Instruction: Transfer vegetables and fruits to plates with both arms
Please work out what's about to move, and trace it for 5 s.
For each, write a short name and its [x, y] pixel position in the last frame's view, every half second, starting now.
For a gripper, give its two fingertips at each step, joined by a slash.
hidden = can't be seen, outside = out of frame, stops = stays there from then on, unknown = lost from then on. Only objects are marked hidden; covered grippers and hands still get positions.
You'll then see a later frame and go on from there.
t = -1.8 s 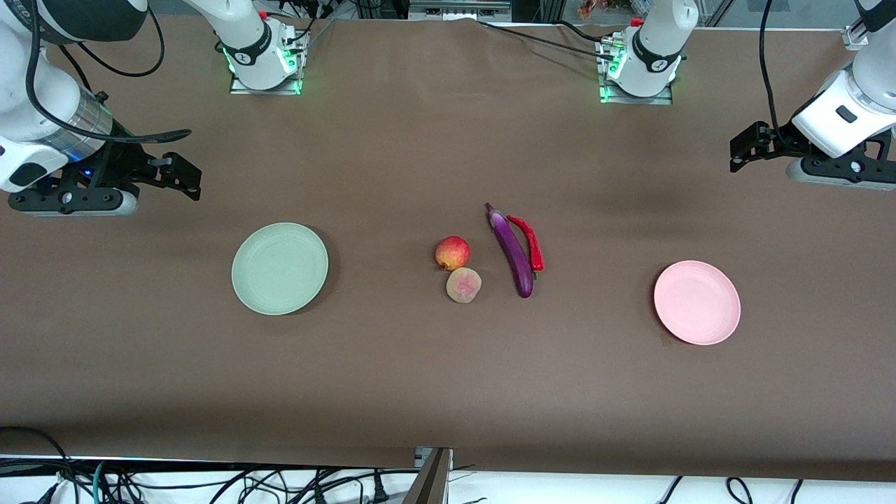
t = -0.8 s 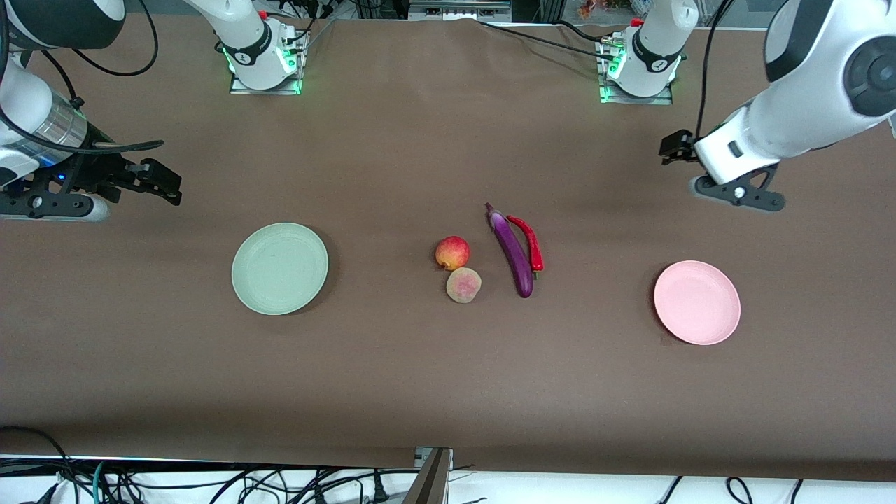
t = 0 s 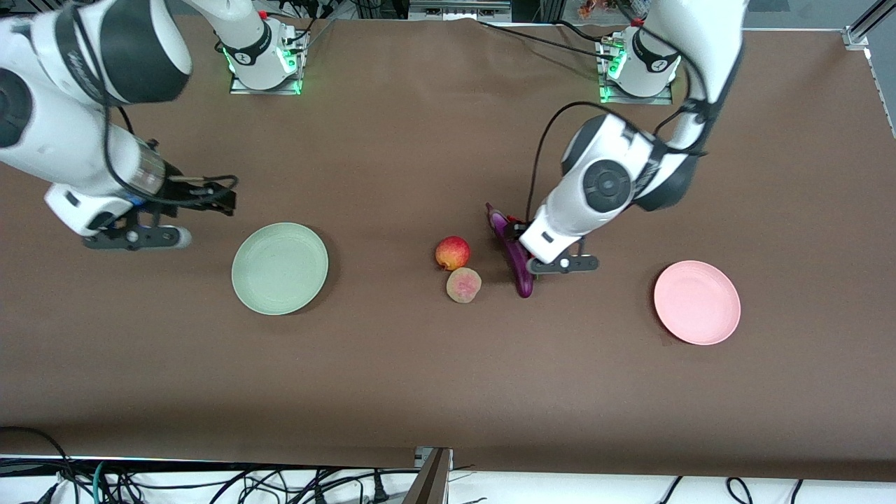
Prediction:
purple eggplant: [511, 251] [511, 251] [509, 255] [563, 259] [638, 270] [696, 280] [701, 282] stops
red chili pepper: [531, 244] [531, 244] [531, 244] [531, 244] [531, 244] [531, 244] [531, 244] [531, 244] [531, 244] [538, 242] [566, 245]
red pomegranate: [452, 253] [452, 253] [452, 253] [452, 253] [454, 254] [456, 255] [435, 256] [351, 262] [290, 271] [276, 277] [277, 280]
robot's left gripper: [513, 239]/[552, 237] [494, 252]/[529, 247] [497, 250]/[511, 248] [537, 258]/[551, 255] [647, 266]/[663, 267] [692, 273]/[706, 277] [671, 274]/[704, 284] [607, 254]/[642, 264] [519, 249]/[555, 253] [521, 251]/[541, 254] [564, 252]/[573, 253]
robot's right gripper: [179, 213]/[230, 212] [271, 251]/[316, 247] [344, 261]/[386, 261] [391, 250]/[429, 256] [430, 251]/[465, 260] [443, 251]/[473, 259] [432, 251]/[461, 259] [335, 260]/[369, 261] [255, 279]/[287, 274] [260, 277]/[296, 273] [330, 258]/[368, 267]

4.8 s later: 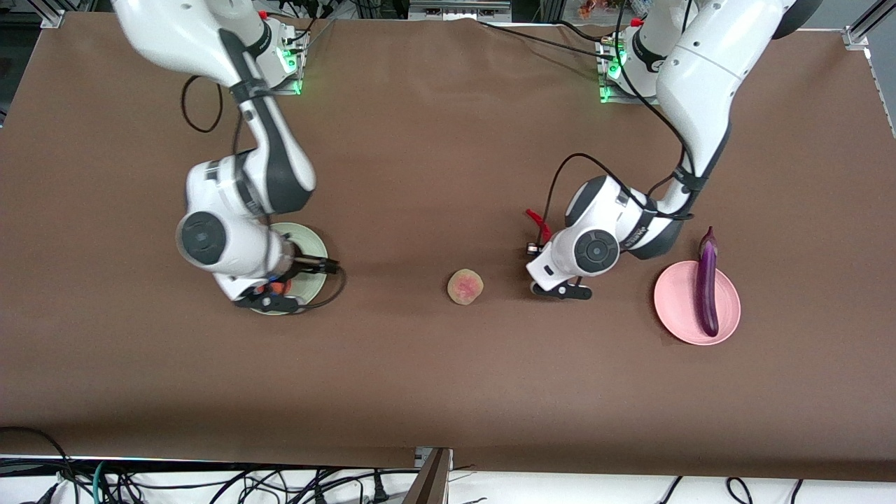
red chili pepper: [549, 239] [604, 258] [659, 277] [684, 287] stops
pale pink peach: [465, 287] [465, 287] [465, 287] [460, 289] [450, 293] [417, 289] [345, 273] [299, 259] [300, 251] stops
robot's left gripper: [542, 251]/[551, 252] [634, 260]/[644, 261] [687, 285]/[701, 289] [678, 288]/[722, 300] [733, 237]/[793, 247] [764, 213]/[823, 216] [754, 182]/[812, 187] [750, 182]/[808, 187] [749, 182]/[807, 187] [739, 181]/[797, 187] [734, 180]/[792, 187]
robot's right gripper: [290, 266]/[329, 270] [413, 267]/[445, 284] [441, 282]/[470, 301] [457, 272]/[485, 290] [452, 282]/[474, 296] [415, 279]/[442, 290] [309, 271]/[338, 273] [290, 246]/[316, 247] [275, 252]/[309, 253] [247, 255]/[287, 253] [173, 178]/[224, 172]

